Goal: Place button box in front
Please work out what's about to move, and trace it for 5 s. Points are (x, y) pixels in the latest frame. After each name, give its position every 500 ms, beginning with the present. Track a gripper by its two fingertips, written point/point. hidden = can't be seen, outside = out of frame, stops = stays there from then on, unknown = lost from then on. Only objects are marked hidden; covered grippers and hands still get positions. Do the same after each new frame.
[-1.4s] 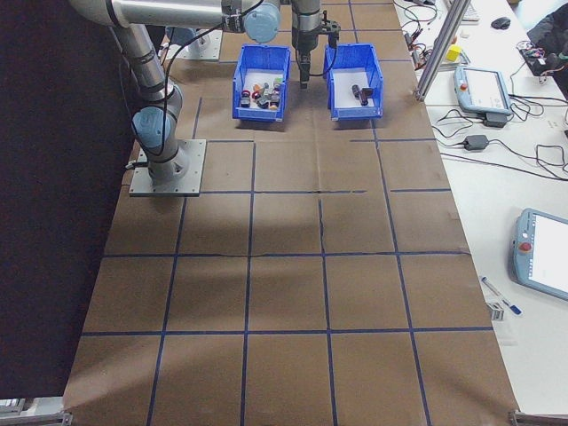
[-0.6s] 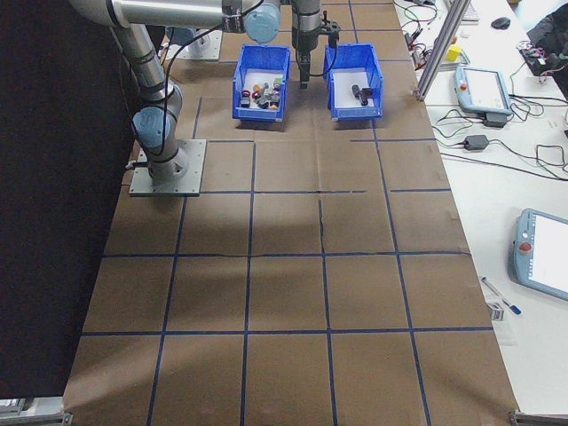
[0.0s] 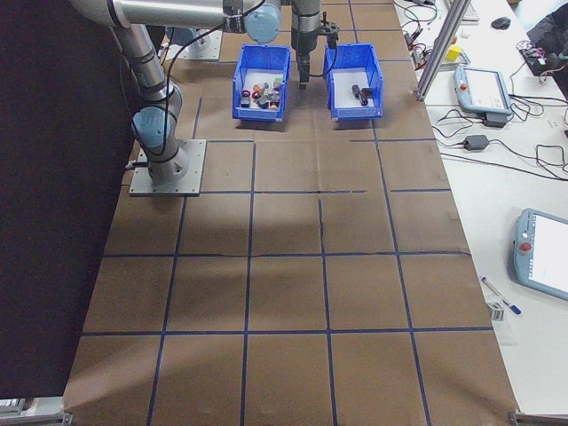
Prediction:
blue bin with colorful buttons: (262, 83) (262, 83) (262, 83) (262, 83) (262, 83) (262, 83) (262, 83) (262, 83) (261, 83) (265, 83) (282, 79)
blue bin with black parts: (354, 81) (354, 81) (354, 81) (354, 81) (354, 81) (354, 81) (354, 81) (354, 81) (362, 78) (377, 86) (384, 105)
right gripper: (303, 89)/(303, 82) (311, 76)/(320, 71) (319, 63)/(338, 61) (327, 49)/(356, 51) (324, 55)/(352, 56) (320, 62)/(346, 62) (316, 69)/(340, 68) (322, 71)/(334, 70) (333, 64)/(340, 64) (348, 70)/(353, 70) (354, 88)/(359, 88)
left gripper: outside outside outside outside outside outside (229, 53)/(253, 54) (231, 60)/(255, 61) (233, 64)/(252, 65) (239, 66)/(251, 67) (257, 63)/(262, 63)

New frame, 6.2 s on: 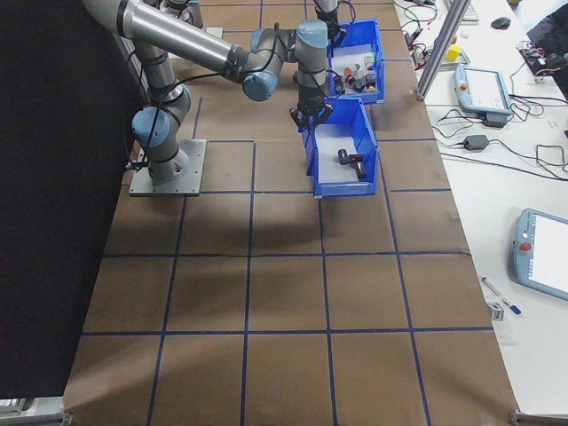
blue bin with colorful buttons: (356, 62) (357, 72) (358, 82) (355, 84) stops
blue bin with black parts: (342, 147) (339, 151) (336, 155) (334, 155) (328, 151) (313, 141) (298, 131) (286, 120) (283, 109) (281, 99) (279, 95)
right gripper: (309, 130)/(314, 130) (307, 133)/(312, 133) (304, 136)/(310, 136) (302, 135)/(308, 135) (297, 132)/(302, 132) (283, 122)/(288, 122) (269, 112)/(274, 112) (258, 103)/(263, 102) (255, 93)/(260, 92) (252, 83)/(257, 82) (250, 78)/(257, 77)
left gripper: (329, 48)/(334, 48) (330, 57)/(335, 57) (331, 65)/(336, 66) (324, 55)/(337, 56) (319, 47)/(338, 50) outside outside outside outside outside outside

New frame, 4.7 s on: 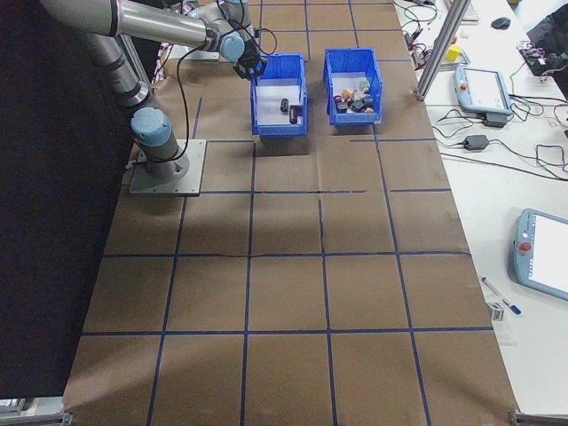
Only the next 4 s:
right gripper: (251, 80)/(257, 79) (250, 77)/(258, 76) (252, 75)/(263, 74) (261, 72)/(277, 73) (270, 69)/(291, 71) (286, 71)/(302, 70) (307, 78)/(307, 69) (307, 80)/(310, 72) (306, 82)/(309, 74)

